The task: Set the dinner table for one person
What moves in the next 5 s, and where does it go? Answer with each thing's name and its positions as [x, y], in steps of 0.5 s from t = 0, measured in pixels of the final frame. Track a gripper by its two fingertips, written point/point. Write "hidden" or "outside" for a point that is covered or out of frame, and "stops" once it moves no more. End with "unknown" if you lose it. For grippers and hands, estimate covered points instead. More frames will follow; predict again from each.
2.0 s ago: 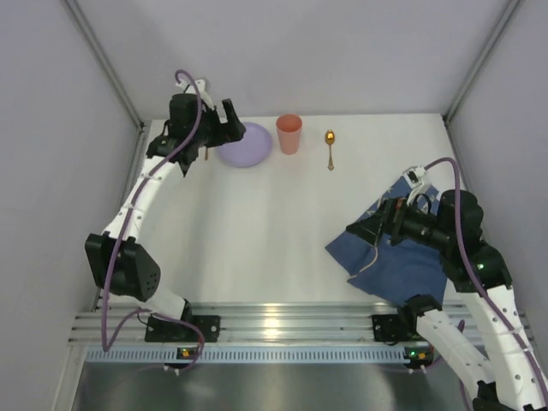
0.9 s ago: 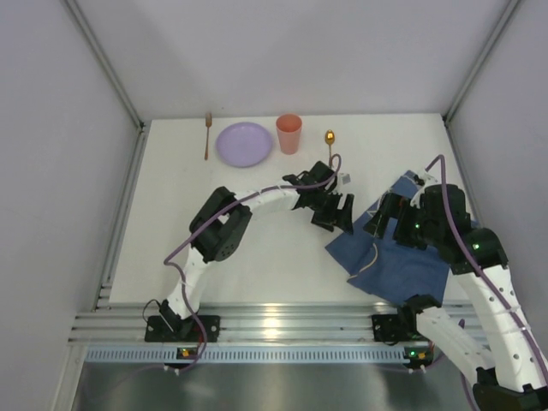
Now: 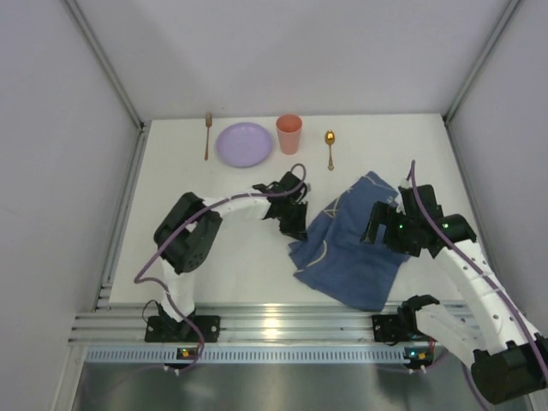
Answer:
blue cloth placemat: [354, 242] [317, 245] [317, 245] [307, 237] [301, 235] [296, 241] [296, 241] [296, 241] [285, 235] stops
robot's left gripper: [306, 240]/[306, 240] [268, 255]/[268, 255] [270, 255]/[270, 255] [226, 242]/[226, 242] [202, 263]/[219, 250] [215, 222]/[241, 212] [245, 196]/[258, 193] [259, 200]/[259, 200] [206, 184]/[206, 184] [190, 197]/[216, 189] [201, 170]/[223, 156]
robot's right gripper: [362, 239]/[392, 248] [357, 246]/[386, 255] [355, 251]/[357, 252] [373, 212]/[373, 212] [368, 228]/[388, 234] [374, 220]/[400, 226] [372, 227]/[399, 234] [367, 226]/[392, 233] [363, 224]/[388, 231] [362, 231]/[386, 239] [357, 213]/[381, 221]

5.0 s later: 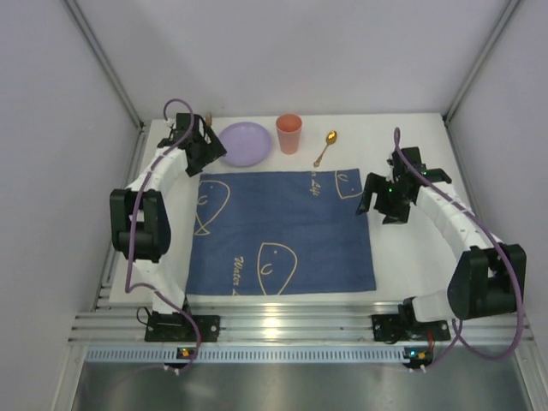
purple plate: [244, 144] [244, 144] [240, 148] [238, 149] [237, 150] [244, 143] [259, 154] [278, 204] [284, 229] [284, 235] [284, 235]
robot's left gripper: [203, 170]/[224, 155] [222, 156]/[230, 148] [222, 160]/[236, 148] [208, 150]/[222, 138] [209, 163]/[222, 153] [222, 159]/[222, 159] [235, 149]/[235, 149] [250, 210]/[250, 210] [238, 226]/[263, 221] [194, 143]/[218, 132] [200, 145]/[219, 136]
robot's right gripper: [358, 213]/[383, 221] [376, 215]/[403, 225] [384, 193]/[410, 205] [379, 199]/[405, 210] [379, 202]/[405, 213] [380, 205]/[406, 216] [377, 205]/[402, 216] [374, 216]/[398, 228] [374, 228]/[399, 239] [377, 229]/[402, 241] [377, 233]/[401, 246]

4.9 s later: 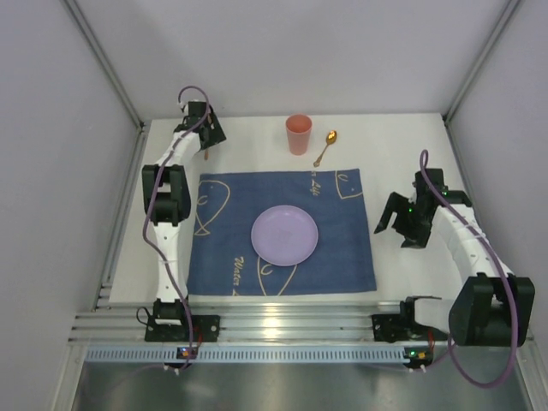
copper fork: [207, 135] [207, 135] [208, 136] [211, 134] [214, 131] [223, 210] [226, 236] [226, 241] stops
robot's left gripper: [199, 149]/[219, 140] [205, 138]/[212, 135] [207, 139]/[207, 139] [210, 137]/[210, 137] [215, 134]/[215, 134] [223, 213]/[223, 213] [213, 234]/[226, 230] [213, 210]/[230, 207] [207, 211]/[223, 208] [211, 207]/[224, 204] [213, 209]/[226, 206]
robot's right gripper: [377, 232]/[402, 245] [375, 224]/[399, 238] [374, 220]/[398, 234] [374, 218]/[399, 230] [371, 219]/[394, 232] [368, 206]/[390, 219] [360, 186]/[382, 198] [318, 137]/[338, 148] [310, 142]/[326, 154] [316, 138]/[332, 150] [323, 144]/[338, 150]

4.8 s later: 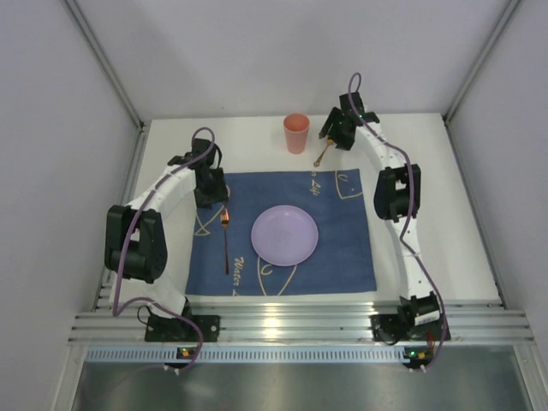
gold spoon: [325, 148] [325, 148] [317, 147] [317, 147] [317, 147] [361, 151] [374, 151] [382, 152] [381, 151] [372, 161] [351, 193]
robot's left gripper: [212, 208]/[225, 205] [217, 211]/[228, 208] [218, 217]/[229, 213] [214, 217]/[225, 214] [209, 216]/[221, 214] [215, 217]/[225, 214] [224, 212]/[233, 210] [224, 211]/[234, 209] [223, 213]/[232, 210] [227, 190]/[236, 188] [240, 178]/[248, 176]
robot's right gripper: [319, 139]/[334, 147] [333, 149]/[349, 152] [309, 138]/[326, 141] [311, 129]/[311, 129] [313, 144]/[313, 145] [360, 159]/[360, 159] [352, 126]/[376, 135] [370, 142]/[395, 148] [375, 156]/[381, 157] [380, 156]/[381, 156] [363, 149]/[363, 149]

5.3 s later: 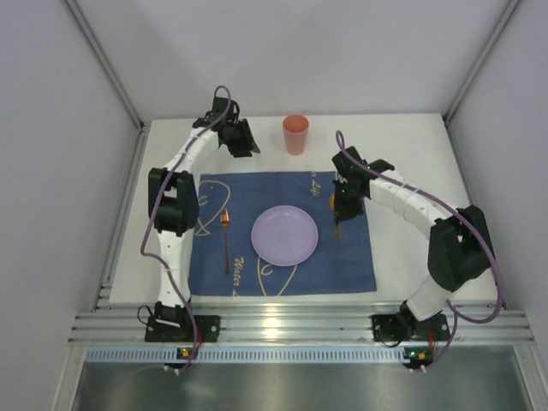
pink cup: [295, 134] [295, 134] [295, 134] [295, 134] [295, 134] [295, 135] [296, 136] [307, 147] [332, 187] [332, 199] [331, 200]
gold spoon: [336, 215] [326, 240] stops
robot's left gripper: [252, 155]/[259, 152] [256, 159]/[263, 156] [266, 159]/[273, 156] [284, 113]/[291, 109] [285, 115]/[293, 112] [279, 124]/[289, 121] [283, 133]/[284, 132] [294, 137]/[296, 137] [323, 176]/[324, 177] [320, 184]/[321, 184] [309, 165]/[338, 177]
robot's right gripper: [337, 219]/[337, 219] [325, 245]/[325, 245] [320, 240]/[341, 241] [347, 224]/[370, 224] [368, 224]/[392, 226] [366, 227]/[389, 228] [371, 225]/[391, 226] [343, 153]/[362, 154] [332, 183]/[349, 185] [342, 195]/[347, 196] [349, 199]/[349, 199]

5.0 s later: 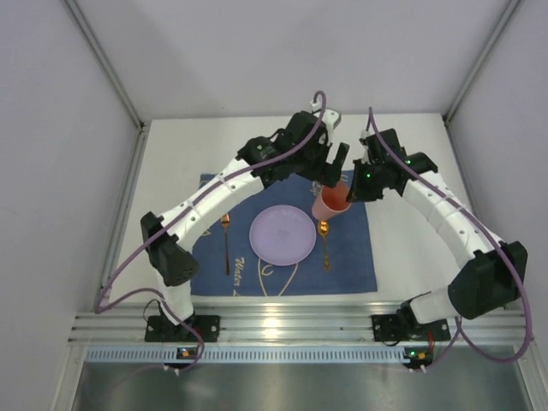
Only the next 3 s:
pink cup: [331, 200] [331, 184] stops
robot's left gripper: [309, 165]/[338, 177] [263, 156]/[295, 164] [233, 158]/[265, 162] [226, 156]/[259, 157] [193, 212]/[222, 202] stops
robot's right gripper: [349, 199]/[349, 199] [346, 176]/[347, 176] [341, 181]/[355, 181] [340, 161]/[372, 162] [379, 247]/[409, 248] [399, 263]/[431, 263] [397, 273]/[427, 267]

